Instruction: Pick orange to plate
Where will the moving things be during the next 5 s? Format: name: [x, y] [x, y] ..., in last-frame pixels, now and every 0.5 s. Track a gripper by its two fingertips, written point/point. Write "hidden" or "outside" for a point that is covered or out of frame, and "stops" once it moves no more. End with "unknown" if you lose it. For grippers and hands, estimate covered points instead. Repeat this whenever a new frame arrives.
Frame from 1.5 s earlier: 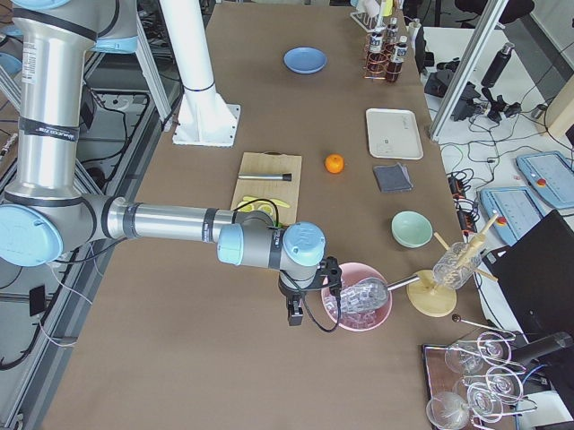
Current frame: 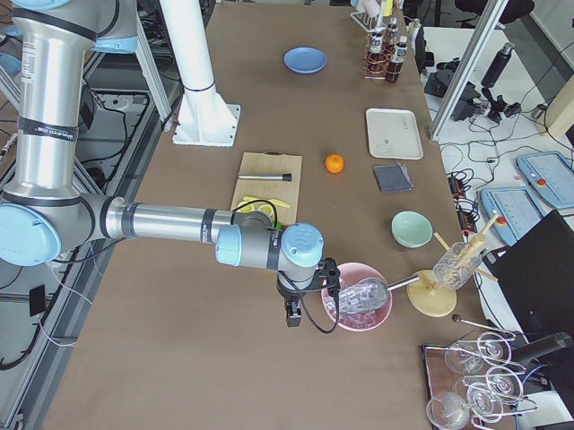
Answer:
blue plate: [305, 60] [305, 60] [305, 60] [305, 60] [305, 60] [306, 61] [308, 62] [310, 63] [312, 80] [314, 99] [308, 109]
robot's left gripper: outside/[312, 3] outside/[312, 3] outside/[312, 3] [317, 8]/[314, 15] [313, 32]/[311, 38] [310, 45]/[308, 51] [311, 52]/[310, 55] [311, 54]/[311, 54] [317, 63]/[317, 63] [311, 86]/[311, 86] [298, 107]/[298, 107]
robot's right gripper: [287, 287]/[290, 319] [285, 288]/[288, 320] [282, 290]/[285, 322] [283, 288]/[285, 320] [282, 286]/[284, 318] [279, 285]/[280, 317] [277, 285]/[278, 317] [279, 282]/[280, 314] [296, 252]/[301, 282] [322, 209]/[326, 234] [329, 173]/[331, 195]

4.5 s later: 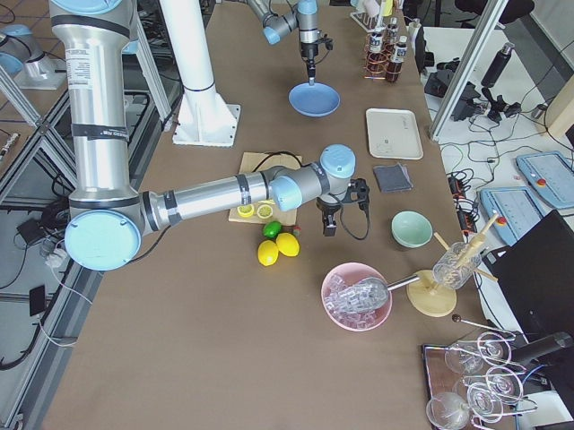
blue plate: [314, 99] [308, 110] [302, 121] [299, 126] stops
orange: hidden hidden [335, 163] [335, 163] [335, 163] [335, 163] [321, 140] [306, 115] [298, 120] [296, 123] [297, 125]
robot's left gripper: [310, 88]/[310, 88] [298, 108]/[298, 108] [297, 112]/[297, 112] [297, 109]/[298, 114] [297, 107]/[298, 113] [299, 105]/[301, 112] [308, 96]/[310, 102] [319, 74]/[320, 80] [320, 70]/[321, 76] stops
robot's right gripper: [323, 207]/[326, 232] [329, 172]/[331, 193] [326, 155]/[326, 174] [330, 150]/[330, 168] [334, 152]/[334, 168] [336, 156]/[336, 170] [334, 138]/[334, 151] [304, 108]/[302, 120] [298, 113]/[295, 124] [300, 118]/[298, 129] [300, 119]/[297, 130]

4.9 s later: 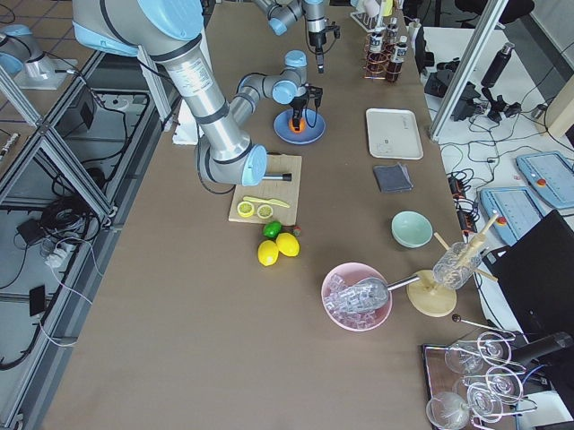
robot's left gripper: [320, 69]/[320, 75] [320, 67]/[321, 74] [323, 46]/[322, 53] [321, 15]/[320, 21] [319, 11]/[318, 17] [320, 8]/[319, 14] [321, 9]/[320, 16] [328, 13]/[326, 20] stops
robot's right gripper: [300, 119]/[297, 130] [306, 112]/[303, 127] [334, 132]/[334, 150] [345, 194]/[351, 218] [324, 254]/[329, 283] [321, 274]/[325, 305] stops

